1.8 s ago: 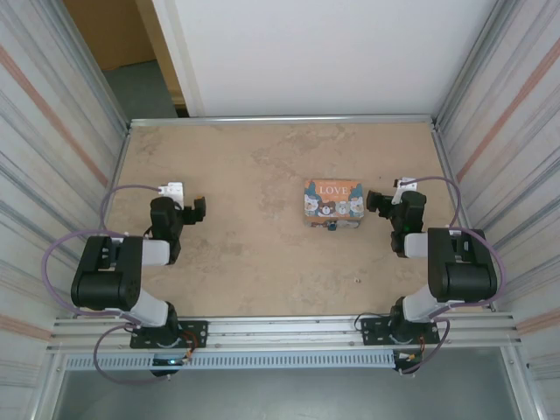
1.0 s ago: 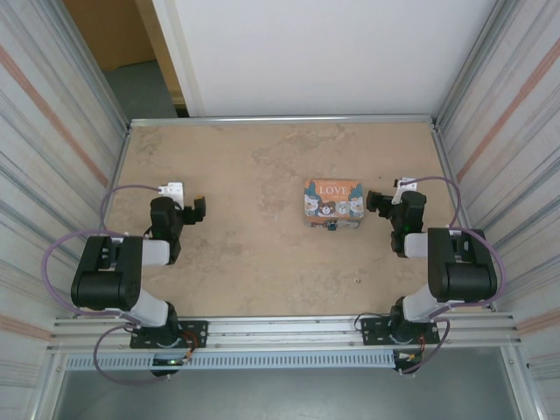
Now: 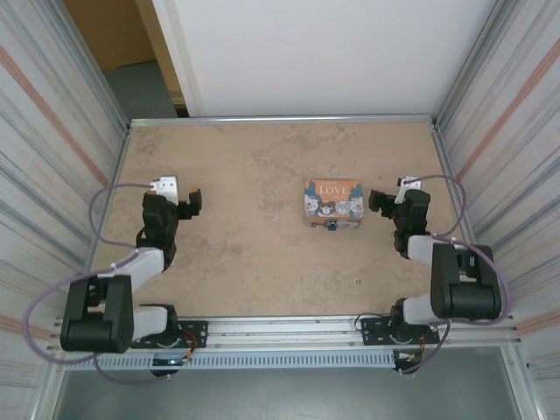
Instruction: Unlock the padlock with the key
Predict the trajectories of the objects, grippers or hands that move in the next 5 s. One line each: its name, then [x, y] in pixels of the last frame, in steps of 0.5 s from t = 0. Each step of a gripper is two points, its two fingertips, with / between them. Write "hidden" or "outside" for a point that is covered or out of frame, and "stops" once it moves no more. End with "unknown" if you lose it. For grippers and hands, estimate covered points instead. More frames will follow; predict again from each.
orange LOVE tin box: [333, 204] [333, 204] [333, 204] [333, 204] [337, 204] [314, 204] [299, 203] stops
small blue padlock: [332, 226] [332, 226] [332, 226] [332, 226] [335, 226] [308, 224] [292, 223] stops
robot's left gripper: [162, 189]/[194, 189] [192, 195]/[218, 189] [267, 199]/[290, 197] [301, 200]/[322, 196] [308, 204]/[329, 199] [286, 201]/[307, 194] [271, 192]/[292, 184] [258, 186]/[278, 177] [230, 208]/[253, 203] [209, 220]/[234, 214] [203, 222]/[227, 215]
robot's right gripper: [377, 191]/[406, 195] [375, 181]/[402, 189] [359, 199]/[380, 210] [353, 197]/[371, 210] [345, 194]/[363, 206] [321, 202]/[339, 211] [300, 207]/[319, 214] [314, 205]/[340, 211] [338, 244]/[363, 247] [347, 273]/[362, 274] [352, 278]/[362, 278]

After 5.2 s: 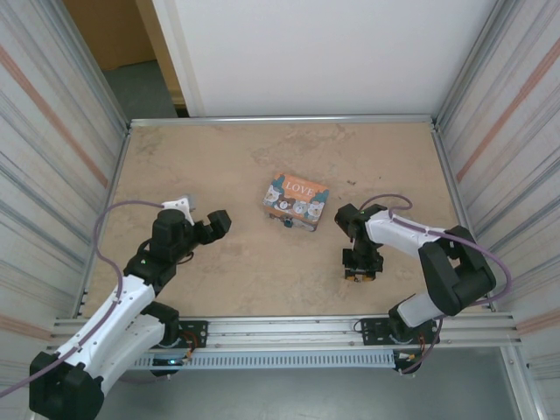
small metal key on ring: [357, 279] [357, 279] [355, 280] [353, 281] hidden hidden hidden hidden hidden hidden [272, 201]
robot's left gripper: [202, 222]/[227, 215] [200, 223]/[225, 216] [199, 224]/[224, 217] [198, 225]/[223, 218] [202, 225]/[225, 214] [218, 220]/[232, 200] [245, 222]/[246, 197] [271, 216]/[269, 191] [279, 207]/[275, 189] [273, 203]/[271, 192] [271, 202]/[270, 195]
robot's right gripper: [353, 278]/[362, 279] [353, 280]/[360, 280] [354, 280]/[355, 280] [349, 274]/[349, 274] [340, 258]/[341, 258] [328, 231]/[328, 231] [302, 199]/[302, 199] [280, 199]/[281, 199] [272, 203]/[272, 203] stops

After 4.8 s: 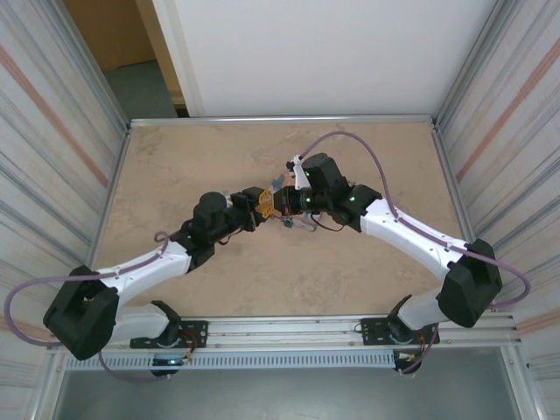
small metal key on ring: [272, 201] [272, 201] [270, 196] [267, 188] [265, 181] [266, 180] [267, 180] [267, 180] [280, 182] [297, 184] [296, 191]
robot's left gripper: [272, 202]/[270, 193] [269, 202]/[268, 197] [266, 199]/[266, 198] [255, 172]/[255, 171] [264, 169]/[264, 169] [267, 169]/[267, 169] [267, 169]/[267, 169] [267, 169]/[267, 169] [253, 173]/[263, 173] [229, 191]/[248, 195] [236, 214]/[255, 220]
robot's right gripper: [273, 201]/[273, 201] [273, 200]/[273, 200] [273, 198]/[274, 198] [285, 189]/[294, 190] [276, 187]/[282, 185] [271, 187]/[276, 186] [269, 183]/[271, 182] [270, 183]/[270, 183] [284, 189]/[284, 189] [301, 188]/[301, 188] [302, 194]/[302, 194]

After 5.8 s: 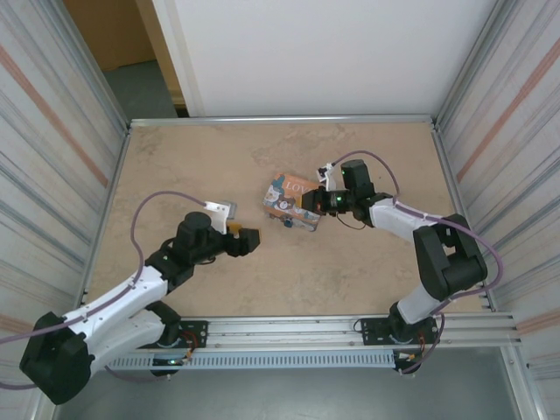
small metal key on ring: [295, 202] [294, 212] [292, 214] [292, 213] [294, 207] [296, 207] [296, 207] [296, 207] [294, 208] [304, 217] [308, 239]
robot's left gripper: [243, 227]/[261, 233] [249, 237]/[266, 242] [260, 235]/[275, 240] [275, 227]/[287, 232] [282, 225]/[293, 228] [283, 221]/[293, 223] [284, 220]/[294, 221] [291, 222]/[300, 223] [291, 222]/[296, 222] [293, 225]/[298, 225] [292, 229]/[297, 228]
robot's right gripper: [297, 203]/[297, 203] [297, 212]/[297, 212] [296, 214]/[296, 214] [295, 215]/[295, 215] [297, 206]/[297, 206] [299, 207]/[299, 207] [299, 207]/[299, 207] [298, 207]/[298, 207] [297, 207]/[297, 207] [308, 209]/[308, 209] [312, 246]/[312, 246]

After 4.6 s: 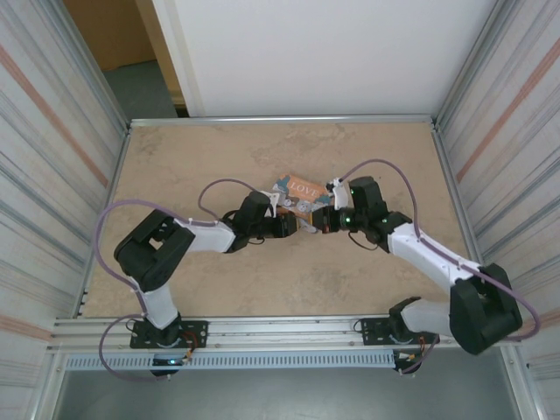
small metal key on ring: [306, 220] [308, 239] hidden [309, 243] [305, 241] [303, 240] [303, 239] stops
robot's right gripper: [309, 217]/[309, 217] [313, 250]/[313, 250] [317, 251]/[317, 250] [311, 246]/[311, 246] [307, 245]/[307, 245] [305, 242]/[306, 242] [305, 241]/[305, 241] stops

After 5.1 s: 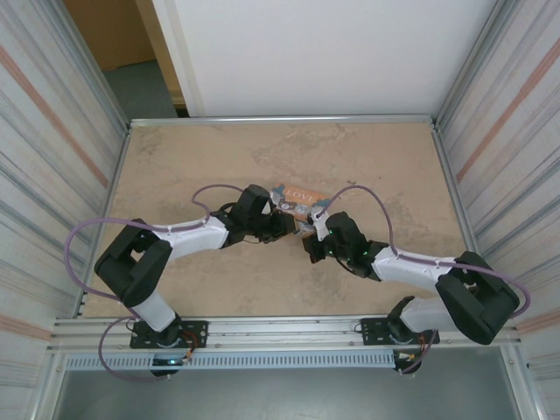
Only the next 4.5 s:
orange LOVE tin box: [300, 210] [299, 209] [298, 208] [296, 207] [297, 207] [298, 207] [298, 208] [295, 209] [290, 214] [285, 216]
small blue padlock: [296, 230] [295, 228] [294, 226] [294, 225] [295, 225] hidden hidden [292, 232] [287, 238] [280, 239]
small metal key on ring: [301, 235] [300, 232] [299, 229] [299, 226] [299, 227] [300, 233] [300, 237] [297, 236] [292, 241] [285, 243]
robot's left gripper: [293, 232]/[297, 230] [292, 232]/[296, 230] [293, 230]/[297, 228] [292, 225]/[296, 223] [293, 226]/[297, 224] [295, 237]/[300, 234] [291, 240]/[299, 234] [265, 237]/[274, 231] [259, 241]/[265, 233] [262, 243]/[266, 235]
robot's right gripper: [302, 238]/[302, 238] [299, 237]/[299, 237] [300, 234]/[300, 234] [297, 226]/[297, 226] [299, 228]/[299, 228] [302, 239]/[302, 239] [300, 239]/[300, 239] [297, 236]/[297, 236] [292, 244]/[292, 244] [285, 245]/[285, 245]

